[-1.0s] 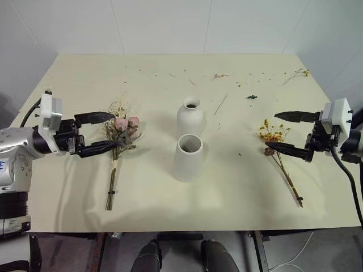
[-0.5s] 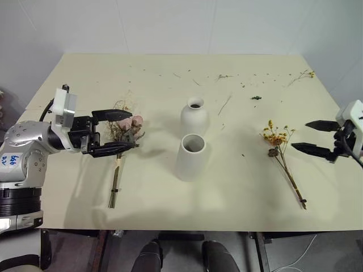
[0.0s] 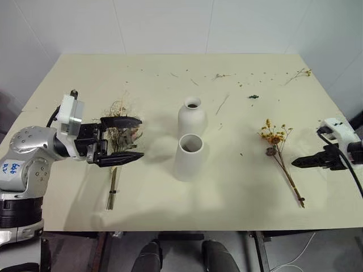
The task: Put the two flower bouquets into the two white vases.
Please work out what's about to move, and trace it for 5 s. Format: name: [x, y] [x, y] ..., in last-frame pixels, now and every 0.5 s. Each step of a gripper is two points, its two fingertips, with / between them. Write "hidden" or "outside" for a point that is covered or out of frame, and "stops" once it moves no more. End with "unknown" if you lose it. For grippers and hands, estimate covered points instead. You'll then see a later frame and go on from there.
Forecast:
yellow dried flower bouquet: [281, 157] [282, 158] [283, 158] [282, 155] [277, 123] [266, 51] [229, 23] [198, 34] [192, 57] [186, 86] [185, 86]
left gripper: [142, 122]/[145, 154] [136, 127]/[140, 160] [134, 129]/[140, 160] [134, 129]/[140, 160] [132, 123]/[139, 154] [131, 118]/[138, 148] [132, 117]/[137, 145] [129, 117]/[136, 145] [125, 115]/[134, 142] [118, 120]/[128, 143] [100, 147]/[115, 161]
right gripper: [296, 160]/[291, 164] [288, 168]/[285, 171] [289, 170]/[286, 172] [290, 168]/[287, 170] [281, 138]/[278, 140] [258, 71]/[254, 75] [220, 47]/[216, 51] [192, 59]/[188, 63] [191, 74]/[186, 81] [209, 76]/[201, 101] [244, 110]/[244, 143]

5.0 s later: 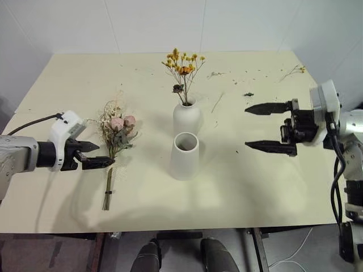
yellow dried flower bouquet: [185, 86] [191, 86] [192, 86] [193, 86] [193, 86] [195, 86] stops
pink rose bouquet: [116, 143] [119, 141] [119, 140] [120, 79] [117, 18] [162, 27] [182, 40] [193, 68] [177, 102] [175, 102] [173, 102]
left gripper: [100, 147]/[115, 161] [110, 163]/[127, 171] [116, 167]/[121, 169] [119, 116]/[123, 118] [139, 69]/[143, 72] [176, 78]/[179, 81] [191, 91]/[194, 94] [196, 102]/[201, 114] [159, 102]/[175, 131] [141, 117]/[151, 145] [123, 132]/[127, 159]
right gripper: [244, 110]/[244, 143] [242, 114]/[243, 148] [240, 117]/[242, 150] [245, 121]/[245, 152] [254, 123]/[252, 154] [258, 124]/[253, 155] [260, 125]/[252, 155] [261, 125]/[251, 153] [260, 123]/[250, 151] [266, 123]/[259, 152] [272, 123]/[268, 152]

